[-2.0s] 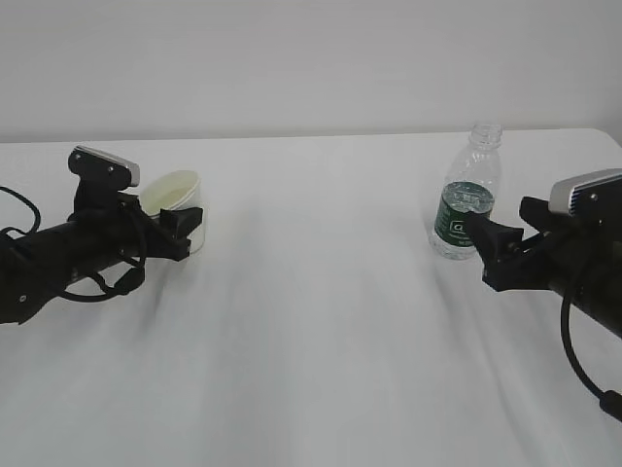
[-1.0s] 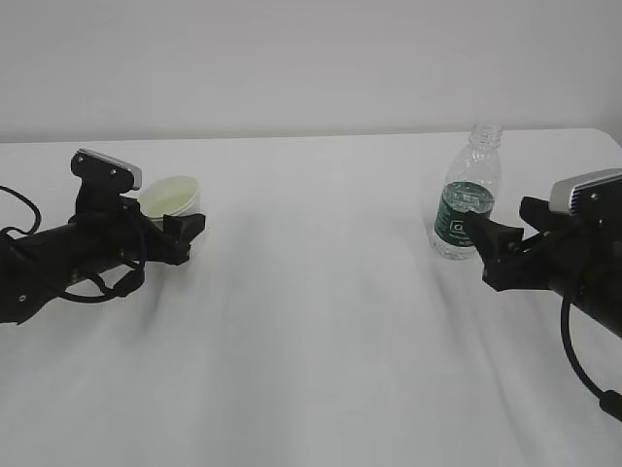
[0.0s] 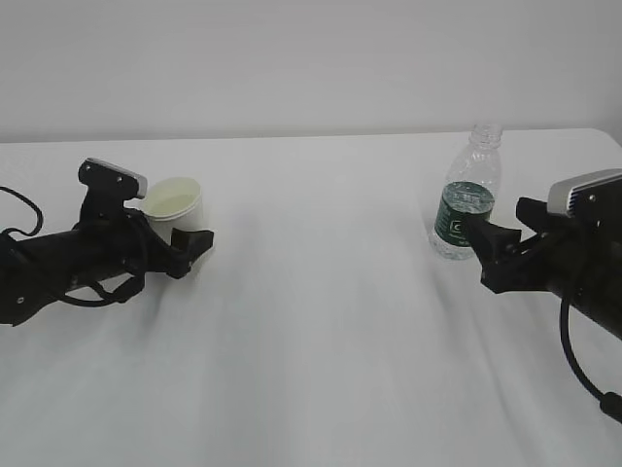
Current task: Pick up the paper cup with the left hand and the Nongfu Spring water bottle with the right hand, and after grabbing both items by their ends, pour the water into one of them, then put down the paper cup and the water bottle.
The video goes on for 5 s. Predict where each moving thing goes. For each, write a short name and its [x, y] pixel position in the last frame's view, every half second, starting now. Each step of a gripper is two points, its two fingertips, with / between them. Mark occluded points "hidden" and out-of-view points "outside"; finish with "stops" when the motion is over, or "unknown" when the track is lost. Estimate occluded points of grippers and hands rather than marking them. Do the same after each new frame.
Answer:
white paper cup: [177, 219] [181, 221] [183, 223] [187, 225] [190, 227] stops
robot's left gripper: [165, 222]/[205, 236] [169, 220]/[210, 236] [173, 221]/[214, 237] [177, 225]/[217, 242] [171, 224]/[211, 242] [168, 238]/[209, 255] [153, 237]/[196, 254] [144, 270]/[188, 286] [135, 293]/[177, 301] [122, 316]/[163, 321] [85, 227]/[129, 228]
robot's right gripper: [466, 225]/[515, 210] [464, 226]/[513, 210] [464, 226]/[513, 210] [464, 226]/[512, 210] [464, 226]/[512, 210] [464, 226]/[512, 210] [464, 226]/[512, 210] [464, 226]/[512, 210] [472, 222]/[522, 205] [504, 187]/[560, 172] [526, 170]/[585, 156]

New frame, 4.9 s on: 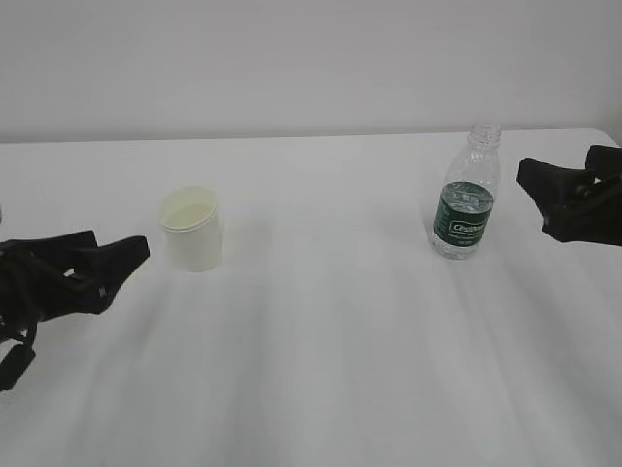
robot's left gripper: [95, 242]/[138, 244] [38, 159]/[84, 158] outside/[8, 114] outside outside outside stops
robot's right gripper: [523, 174]/[582, 159] [559, 109]/outside outside outside outside outside outside stops

